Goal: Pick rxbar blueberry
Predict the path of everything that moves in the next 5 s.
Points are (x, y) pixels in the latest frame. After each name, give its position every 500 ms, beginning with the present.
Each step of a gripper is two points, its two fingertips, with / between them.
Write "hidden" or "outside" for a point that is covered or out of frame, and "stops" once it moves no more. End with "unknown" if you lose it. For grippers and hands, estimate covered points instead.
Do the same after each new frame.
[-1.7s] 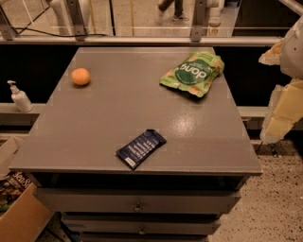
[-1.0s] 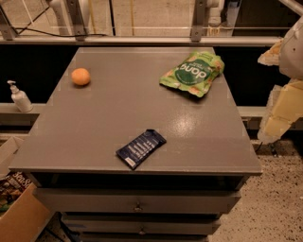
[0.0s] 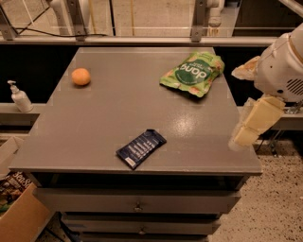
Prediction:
robot gripper: (234, 146)/(232, 73) (218, 149)/(216, 77) (206, 153)/(204, 80) (196, 159)/(193, 83) (191, 165)/(185, 86) (187, 173)/(177, 91) (180, 184)/(168, 99) (166, 189)/(153, 106) (157, 185)/(145, 107) (152, 177)/(141, 105) (155, 169)/(144, 103)

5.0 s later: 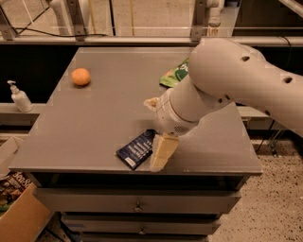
dark blue blueberry RXBAR: (142, 149) (142, 149) (138, 141) (135, 136) stops
robot gripper: (155, 169)/(144, 103) (156, 168)/(145, 118) (149, 144)/(148, 126) (150, 139)/(148, 132) (148, 138)/(146, 134) (145, 139)/(143, 135) (139, 143)/(137, 127) (135, 152)/(132, 111) (136, 157)/(133, 98) (136, 155)/(134, 96) (135, 150)/(134, 102)

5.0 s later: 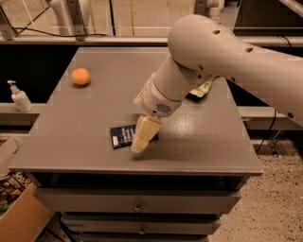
dark blue blueberry RXBAR: (134, 135) (135, 133) (139, 125) (143, 117) stops
robot gripper: (135, 150)/(134, 102) (136, 139)/(137, 114) (142, 133)/(142, 122) (147, 130)/(146, 126) (146, 130)/(145, 125) (145, 129)/(144, 125) (147, 140)/(145, 112) (148, 151)/(146, 97) (146, 147)/(147, 86) (146, 140)/(149, 87) (146, 133)/(151, 88)

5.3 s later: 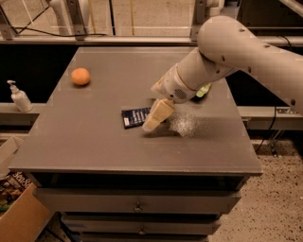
dark blue blueberry RXBAR: (143, 117) (144, 117) (145, 116) (145, 110) (145, 94) stops
robot gripper: (146, 129)/(152, 89) (147, 124)/(151, 97) (147, 119)/(150, 105) (148, 114)/(149, 104) (149, 104)/(148, 101) (148, 101)/(148, 97) (149, 96)/(148, 93) (150, 94)/(150, 84) (150, 99)/(155, 69) (149, 103)/(156, 61) (147, 104)/(154, 64)

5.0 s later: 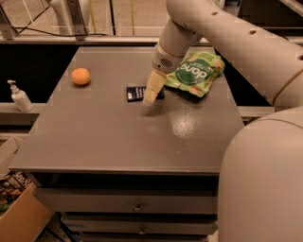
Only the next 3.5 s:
dark blue blueberry RXBAR: (145, 94) (145, 94) (145, 94) (143, 95) (148, 92) (150, 92) (151, 94) (150, 98)
robot gripper: (147, 104)/(154, 64) (145, 105)/(152, 68) (143, 104)/(150, 78) (145, 100)/(148, 87) (149, 96)/(151, 86) (152, 97)/(154, 85) (154, 99)/(155, 85) (152, 104)/(154, 88)

